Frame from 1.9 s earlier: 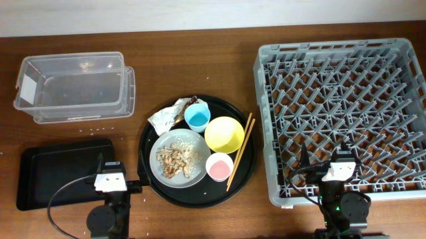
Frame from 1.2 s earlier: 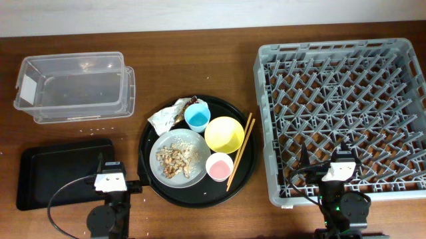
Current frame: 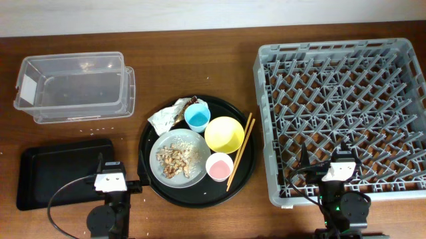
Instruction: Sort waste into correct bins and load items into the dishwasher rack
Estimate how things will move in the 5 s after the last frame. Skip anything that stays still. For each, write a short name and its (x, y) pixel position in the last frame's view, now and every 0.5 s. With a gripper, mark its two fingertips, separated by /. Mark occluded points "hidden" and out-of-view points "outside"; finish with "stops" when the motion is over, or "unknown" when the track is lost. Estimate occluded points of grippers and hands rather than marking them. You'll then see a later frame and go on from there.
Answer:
robot's left gripper: (103, 154)/(140, 151) (103, 154)/(140, 151) (103, 154)/(140, 151) (103, 154)/(140, 151) (120, 150)/(155, 154) (167, 160)/(189, 185) (151, 156)/(180, 173) (134, 148)/(167, 156) (136, 152)/(166, 149) (135, 127)/(159, 122) (142, 119)/(165, 115)

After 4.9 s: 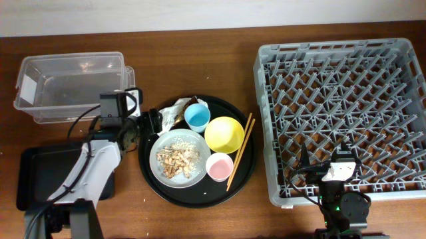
large white crumpled napkin: (168, 116) (168, 116) (168, 116) (168, 116) (167, 115) (164, 112) (150, 102) (133, 91) hidden (95, 97) (95, 97)
gold foil wrapper: (180, 114) (180, 114) (180, 114) (180, 114) (176, 118) (171, 121) stops
robot's left gripper: (139, 121)/(162, 116) (140, 120)/(161, 115) (149, 121)/(165, 116) (154, 120)/(161, 118) (153, 115)/(153, 115) (151, 113)/(151, 113) (145, 103)/(145, 103) (128, 87)/(128, 87) (80, 72)/(80, 72) (47, 77)/(68, 59) (127, 93)/(159, 90)

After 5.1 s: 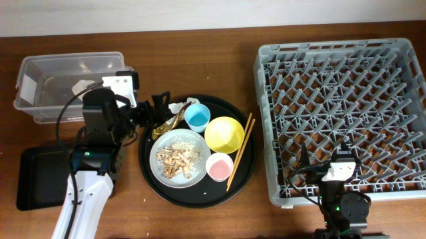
small white tissue: (184, 106) (184, 106) (184, 106) (184, 106) (184, 106) (184, 106) (185, 104) (162, 86) (131, 82) (107, 92) (107, 92)
robot's left gripper: (137, 94)/(168, 93) (163, 108)/(183, 100) (154, 103)/(174, 95) (160, 103)/(179, 99) (161, 103)/(179, 101) (168, 103)/(172, 102) (170, 97)/(170, 97) (159, 83)/(159, 83) (83, 67)/(83, 67) (64, 82)/(92, 66) (127, 115)/(155, 111)

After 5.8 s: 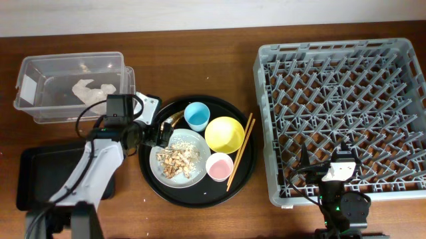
gold foil wrapper: (169, 123) (169, 123) (169, 123) (168, 124) (166, 127) hidden hidden (100, 80) stops
robot's left gripper: (145, 123)/(172, 130) (151, 117)/(172, 125) (158, 116)/(175, 122) (162, 117)/(177, 124) (166, 119)/(175, 123) (167, 106)/(167, 106) (94, 62)/(94, 62) (67, 73)/(90, 64) (107, 139)/(133, 122) (154, 175)/(174, 167) (163, 180)/(187, 177)

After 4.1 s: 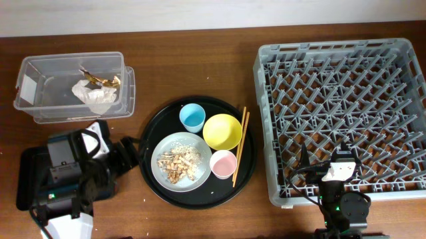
robot's left gripper: (127, 156)/(146, 143) (157, 177)/(179, 170) (159, 180)/(189, 176) (158, 175)/(188, 175) (151, 165)/(182, 165) (150, 153)/(179, 150) (104, 159)/(136, 141) (96, 169)/(126, 148) stops
robot's right gripper: (305, 144)/(341, 143) (305, 144)/(341, 143) (305, 144)/(341, 143) (305, 144)/(341, 143) (305, 144)/(341, 143) (305, 144)/(341, 143) (305, 144)/(341, 143) (305, 144)/(341, 143) (270, 164)/(295, 147) (276, 167)/(284, 150) (284, 160)/(292, 139)

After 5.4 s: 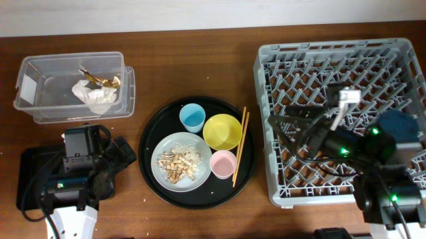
pink cup: (223, 164) (223, 164) (223, 164) (223, 164) hidden hidden hidden (331, 96) (314, 96) (309, 104) (309, 111)
robot's right gripper: (269, 119)/(285, 110) (208, 164)/(240, 152) (199, 166)/(230, 155) (197, 171)/(229, 163) (197, 171)/(220, 165) (205, 169)/(212, 167) (212, 170)/(212, 170) (301, 93)/(301, 93) (323, 84)/(323, 84) (315, 103)/(315, 103) (324, 112)/(324, 114)

